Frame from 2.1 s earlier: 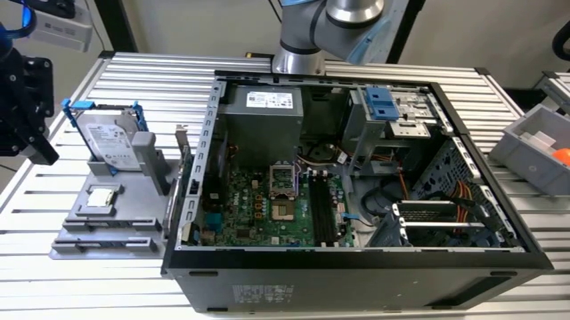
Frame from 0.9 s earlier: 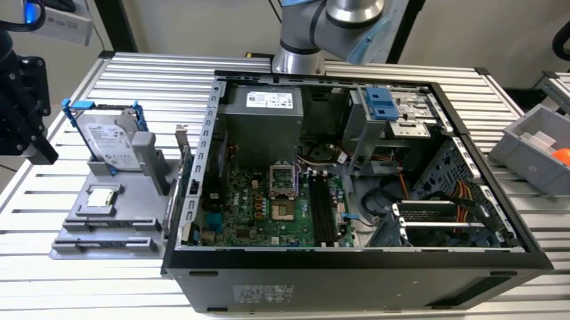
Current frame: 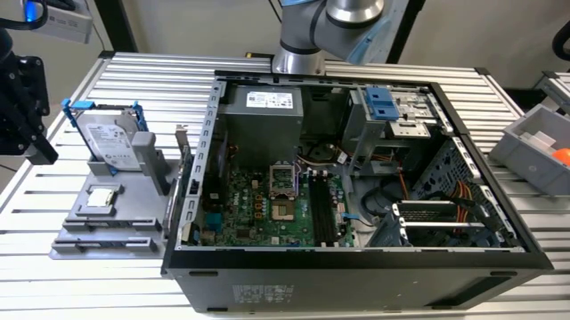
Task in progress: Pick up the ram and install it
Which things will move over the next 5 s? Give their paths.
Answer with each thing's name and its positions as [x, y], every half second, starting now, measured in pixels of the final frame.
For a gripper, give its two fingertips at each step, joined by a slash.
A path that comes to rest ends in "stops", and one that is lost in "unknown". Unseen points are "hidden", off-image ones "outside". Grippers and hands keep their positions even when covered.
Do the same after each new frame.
gripper: [45, 161]/[45, 161] [45, 161]/[45, 161] [47, 158]/[47, 158] [47, 158]/[47, 158] [47, 158]/[47, 158] [47, 158]/[47, 158] [56, 122]/[21, 185] stops

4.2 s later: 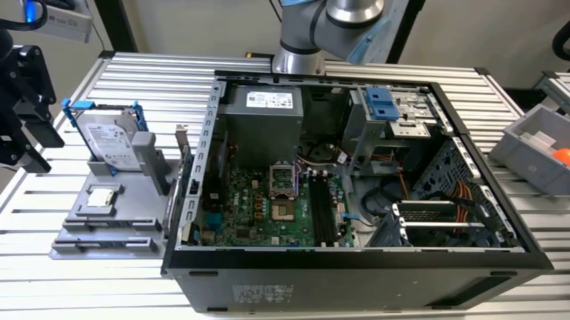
gripper: [56, 123]/[21, 185] [57, 123]/[21, 185] [59, 125]/[23, 187] [60, 128]/[25, 189] [62, 129]/[27, 191] [64, 131]/[29, 193] [65, 133]/[30, 194] [66, 135]/[32, 196] [67, 136]/[34, 197] stops

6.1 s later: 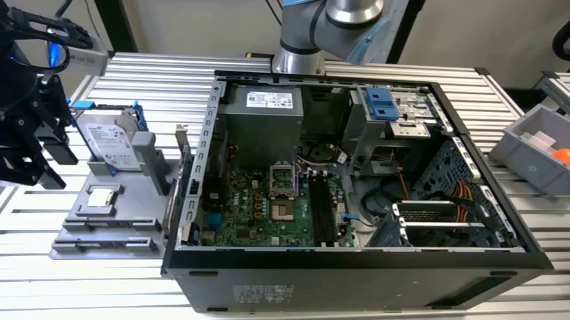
gripper: [71, 142]/[39, 202] [72, 143]/[40, 203] [73, 144]/[41, 204] [74, 145]/[42, 205] [75, 146]/[43, 206] [75, 147]/[44, 207] [76, 149]/[46, 208] [77, 150]/[47, 209] stops

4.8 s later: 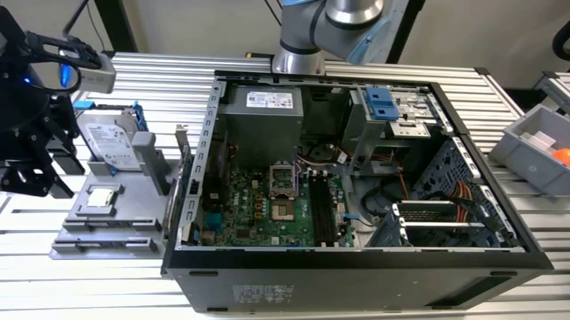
gripper: [79, 152]/[49, 212] [79, 153]/[50, 213] [80, 155]/[51, 213] [81, 156]/[52, 214] [82, 157]/[53, 215] [82, 158]/[54, 216] [83, 159]/[55, 217] [84, 160]/[56, 218] stops

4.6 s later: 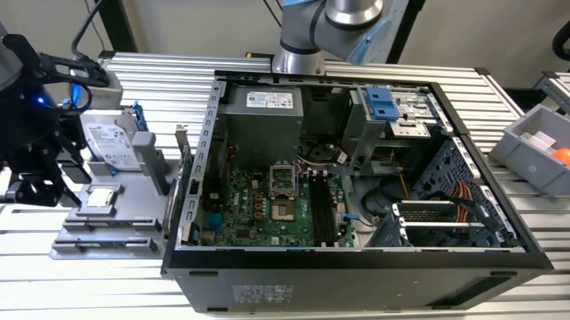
gripper: [85, 162]/[58, 220] [86, 163]/[59, 221] [87, 164]/[60, 222] [87, 165]/[61, 223] [88, 166]/[62, 224] [89, 167]/[63, 224] [89, 168]/[64, 225] [91, 170]/[65, 227] [92, 172]/[67, 229] [93, 174]/[69, 231] [95, 176]/[71, 233]

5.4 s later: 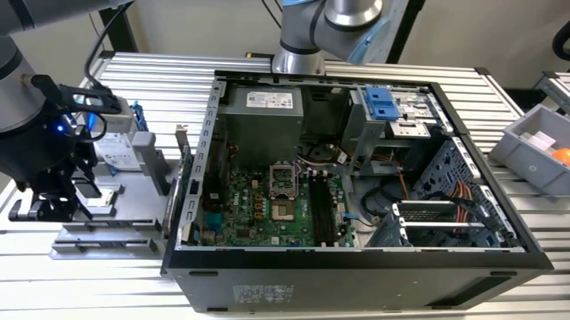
gripper: [96, 178]/[72, 234] [98, 180]/[74, 236] [99, 183]/[76, 239] [101, 186]/[79, 241] [103, 188]/[81, 243] [104, 191]/[83, 245] [105, 192]/[84, 246] [105, 192]/[84, 246] [106, 193]/[84, 247] stops

